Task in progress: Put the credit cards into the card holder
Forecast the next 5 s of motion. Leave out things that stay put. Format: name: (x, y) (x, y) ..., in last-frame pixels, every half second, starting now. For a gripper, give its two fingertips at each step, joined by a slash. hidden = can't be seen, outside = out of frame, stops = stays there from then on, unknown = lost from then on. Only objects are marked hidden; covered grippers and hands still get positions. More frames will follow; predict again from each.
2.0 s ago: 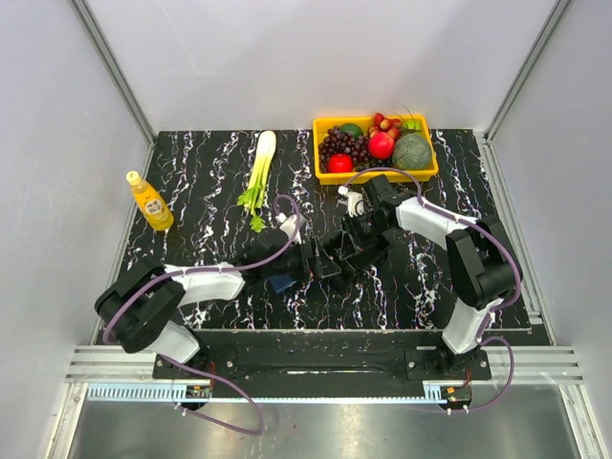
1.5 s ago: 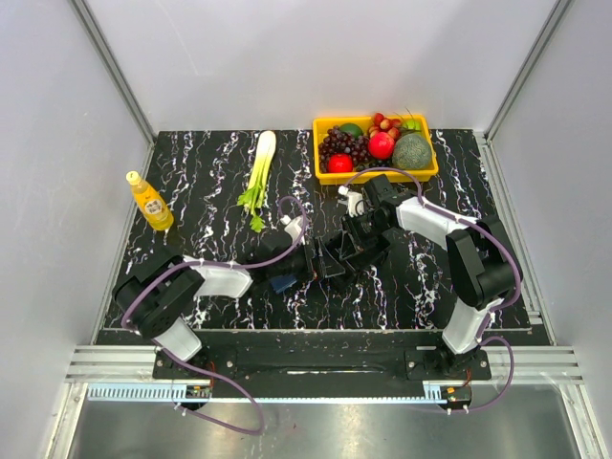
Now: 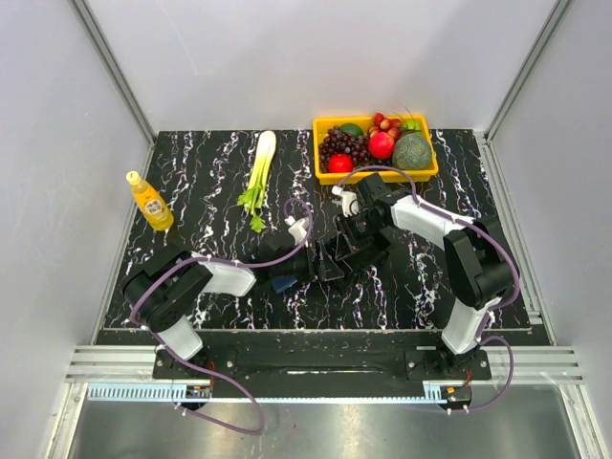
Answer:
left gripper: (344, 276)/(339, 269) (343, 277)/(339, 269) (343, 277)/(339, 270) (343, 277)/(339, 270) (344, 277)/(340, 269) (346, 276)/(341, 268) (347, 270)/(342, 263) (347, 266)/(343, 260) (347, 264)/(343, 258) (346, 258)/(343, 253) (346, 257)/(343, 252)

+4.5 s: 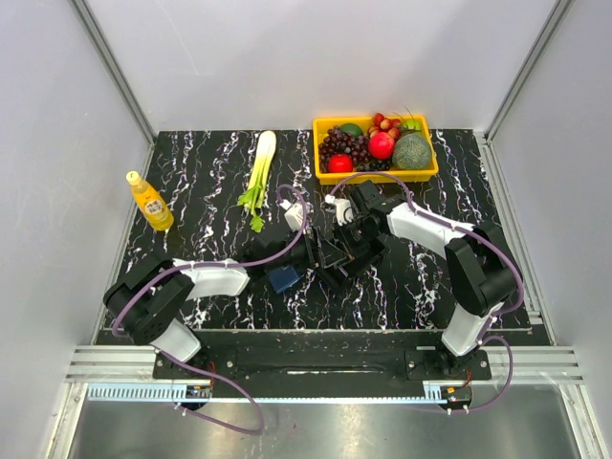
right gripper: (345, 261)/(354, 257) (345, 261)/(354, 257) (345, 262)/(353, 258) (344, 263)/(354, 259) (343, 264)/(356, 257) (346, 263)/(357, 258) (348, 263)/(358, 259) (347, 261)/(359, 257) (349, 258)/(359, 255) (354, 253)/(363, 252) (354, 251)/(363, 251)

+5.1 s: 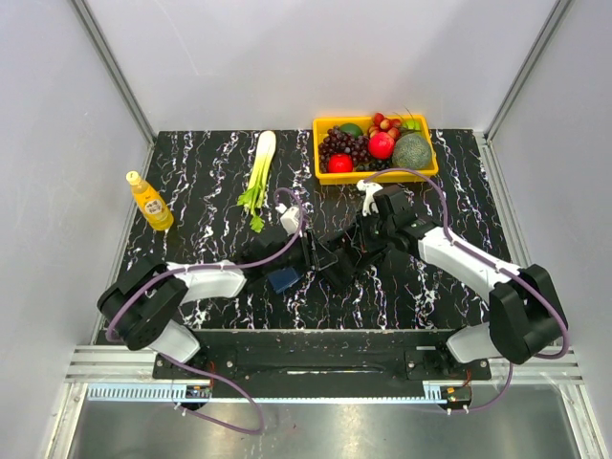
black plastic tray: (351, 255) (349, 255) (347, 254) (345, 255) (343, 256) (341, 255) (339, 252) (341, 250) (345, 245) (355, 240) (356, 241)
left gripper: (338, 261)/(334, 255) (328, 251)/(324, 246) (318, 249)/(316, 244) (318, 250)/(316, 245) (318, 250)/(315, 245) (312, 255)/(308, 248) (295, 269)/(288, 257) (280, 277)/(277, 259) (284, 274)/(288, 261) (290, 269)/(304, 268) (289, 278)/(303, 279)
right gripper: (354, 251)/(363, 251) (344, 256)/(353, 258) (336, 260)/(344, 264) (331, 263)/(339, 266) (328, 265)/(335, 267) (327, 262)/(334, 264) (326, 251)/(332, 255) (319, 253)/(324, 257) (316, 255)/(321, 260) (324, 254)/(329, 259) (327, 251)/(331, 255)

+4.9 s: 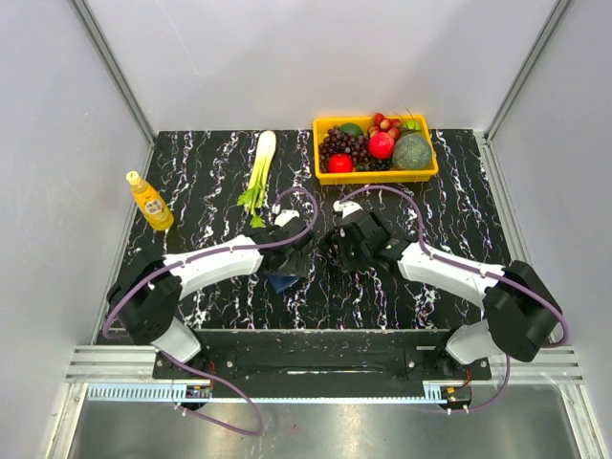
black credit card: (322, 249) (324, 249) (325, 249) (323, 250) (313, 258) (303, 265) (302, 268) (300, 263) (300, 261) (302, 264) (297, 268)
left gripper: (289, 276)/(303, 277) (289, 280)/(303, 282) (287, 278)/(297, 278) (284, 278)/(291, 272) (272, 289)/(276, 282) (262, 291)/(267, 281) (258, 291)/(262, 283) (254, 296)/(256, 288) (254, 298)/(255, 291) (258, 300)/(258, 292) (261, 301)/(260, 292)
right gripper: (326, 251)/(331, 255) (328, 251)/(333, 255) (329, 251)/(334, 255) (327, 253)/(331, 258) (316, 261)/(320, 265) (307, 269)/(310, 273) (305, 271)/(308, 275) (303, 264)/(307, 268) (304, 262)/(308, 266) (305, 264)/(308, 268) (299, 267)/(302, 271)

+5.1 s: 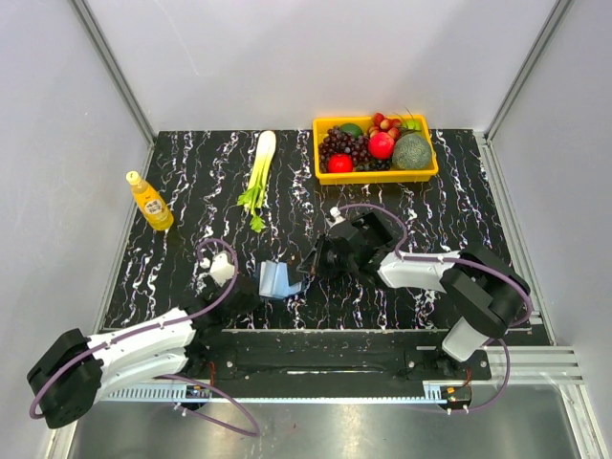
blue card holder: (279, 280) (280, 281) (284, 282) (287, 281) (284, 280) (289, 279) (293, 278) (294, 279) (297, 275) stops
left gripper: (261, 301)/(260, 293) (263, 301)/(262, 293) (266, 292)/(270, 284) (268, 294)/(271, 286) (269, 296)/(271, 288) (269, 297)/(271, 288) (269, 296)/(271, 287) (272, 289)/(276, 281) (276, 291)/(279, 283) stops

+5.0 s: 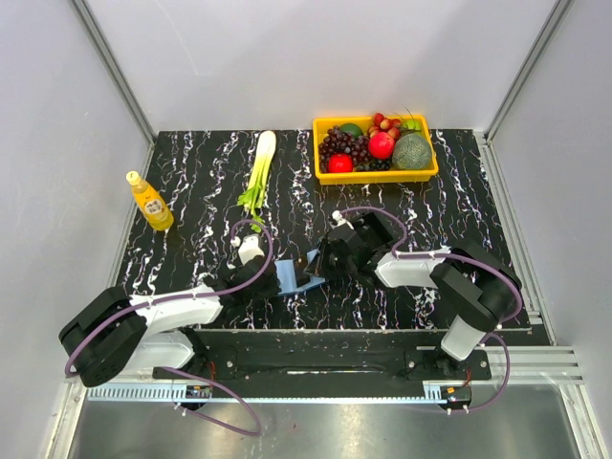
black credit card: (302, 272) (301, 272) (300, 274) (292, 275) (290, 276) (287, 277) stops
right gripper: (304, 271)/(308, 274) (303, 272)/(307, 275) (302, 274)/(306, 276) (296, 275)/(300, 278) (296, 277)/(299, 280) (295, 278)/(299, 282) (293, 279)/(297, 283) (288, 280)/(294, 284) (286, 280)/(293, 284) (293, 277)/(300, 281) (298, 274)/(304, 278)

